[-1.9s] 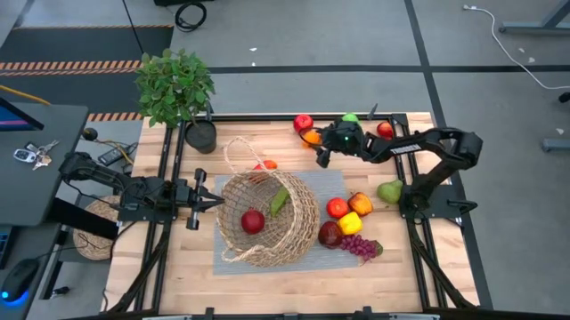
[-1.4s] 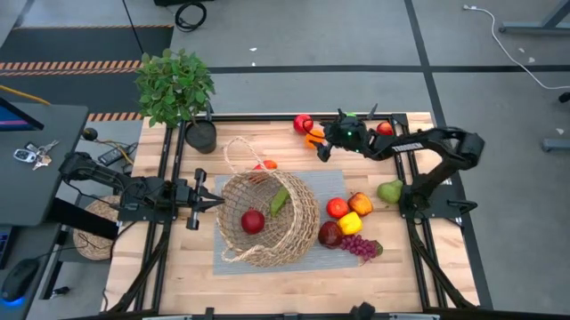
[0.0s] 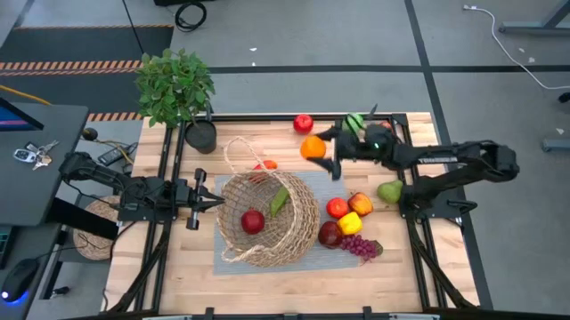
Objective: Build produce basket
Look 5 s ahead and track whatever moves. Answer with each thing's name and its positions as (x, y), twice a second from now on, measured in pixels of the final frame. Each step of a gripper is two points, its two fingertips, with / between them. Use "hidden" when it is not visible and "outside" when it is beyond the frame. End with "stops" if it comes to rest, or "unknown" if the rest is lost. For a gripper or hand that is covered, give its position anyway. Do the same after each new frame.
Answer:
orange: (313, 148) (286, 167) (262, 183) (259, 197) (260, 202) (257, 197) (254, 190) (252, 184) (251, 179) (252, 187) (246, 202)
right gripper: (314, 135)/(306, 158) (282, 152)/(278, 179) (254, 172)/(258, 196) (250, 193)/(262, 206) (250, 204)/(265, 204) (248, 192)/(259, 205) (246, 175)/(250, 206) (247, 169)/(247, 197) (248, 164)/(244, 188) (248, 174)/(247, 198) (243, 190)/(247, 212)

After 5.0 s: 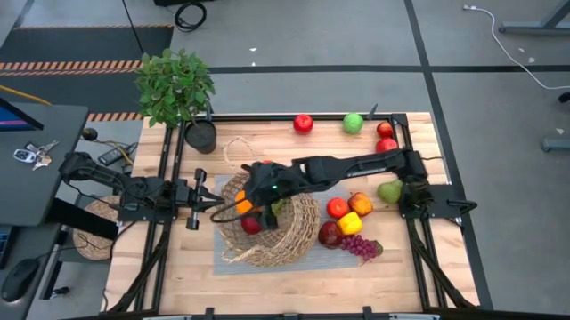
orange: (246, 202) (248, 203) (250, 202) (254, 198) (257, 195) stops
right gripper: (243, 190)/(247, 212) (244, 193)/(250, 213) (245, 188)/(251, 210) (247, 179)/(251, 205) (249, 169)/(251, 199) (260, 153)/(262, 182) (275, 130)/(276, 157) (289, 111)/(287, 137) (301, 100)/(297, 124) (305, 106)/(298, 124) (311, 112)/(301, 127)

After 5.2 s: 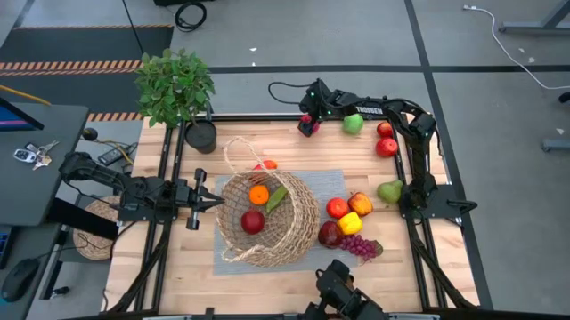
bright red apple: (309, 124) (316, 128) (320, 131) (303, 139) (286, 147) (268, 170) (262, 184) (257, 192) (256, 194) (256, 188) (255, 182)
right gripper: (314, 115)/(303, 130) (321, 119)/(310, 134) (324, 122)/(313, 137) (302, 127)/(295, 147) (279, 131)/(277, 158) (258, 152)/(258, 184) (249, 175)/(254, 203) (243, 196)/(261, 192) (243, 196)/(260, 195) (245, 182)/(252, 191) (246, 167)/(243, 188)

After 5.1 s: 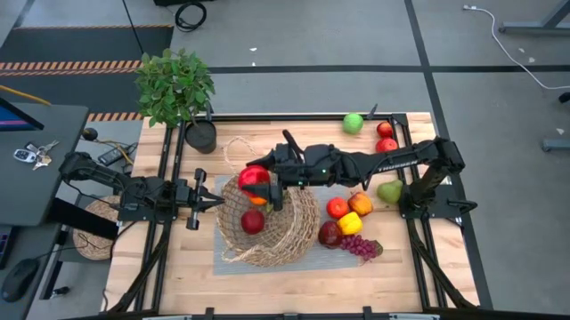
bright red apple: (255, 181) (253, 191) (251, 201) (252, 210) (255, 207) hidden hidden (297, 228) stops
right gripper: (247, 164)/(241, 188) (245, 176)/(244, 200) (244, 188)/(246, 213) (247, 198)/(252, 220) (247, 194)/(255, 221) (257, 187)/(264, 219) (289, 177)/(288, 205) (320, 167)/(312, 192) (333, 195)/(334, 221) (328, 219)/(332, 249) (326, 224)/(329, 252)

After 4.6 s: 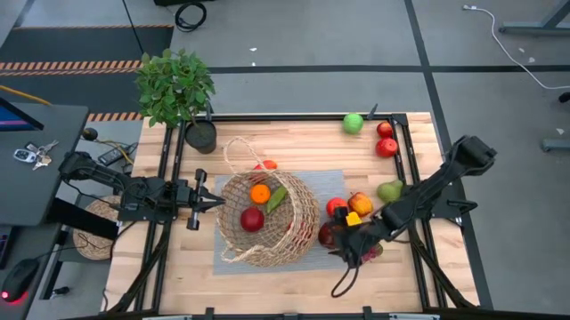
dark red apple: (330, 235) (330, 235) (330, 236) (330, 236) (327, 236) (325, 220) (322, 215) (318, 212) (314, 213) (312, 215) (310, 216)
right gripper: (327, 222)/(330, 253) (326, 224)/(329, 252) (327, 226)/(328, 250) (326, 226)/(326, 250) (324, 224)/(322, 251) (321, 208)/(318, 236) (319, 202)/(316, 231) (314, 199)/(311, 228) (309, 200)/(307, 228) (306, 202)/(305, 230) (302, 206)/(306, 233)

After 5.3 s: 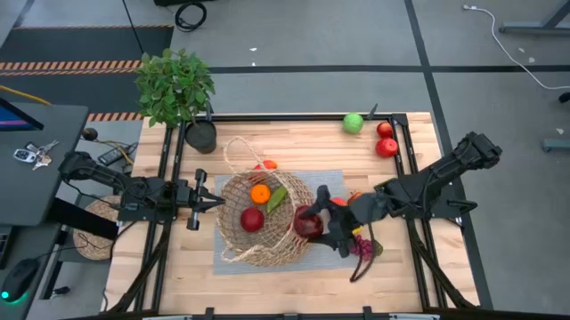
dark red apple: (308, 223) (299, 206) (282, 188) (256, 187) (247, 194) (250, 198) (254, 199) stops
right gripper: (298, 216)/(307, 240) (290, 195)/(298, 221) (275, 174)/(278, 201) (249, 171)/(249, 199) (240, 179)/(240, 207) (243, 185)/(244, 211) (245, 189)/(250, 214) stops

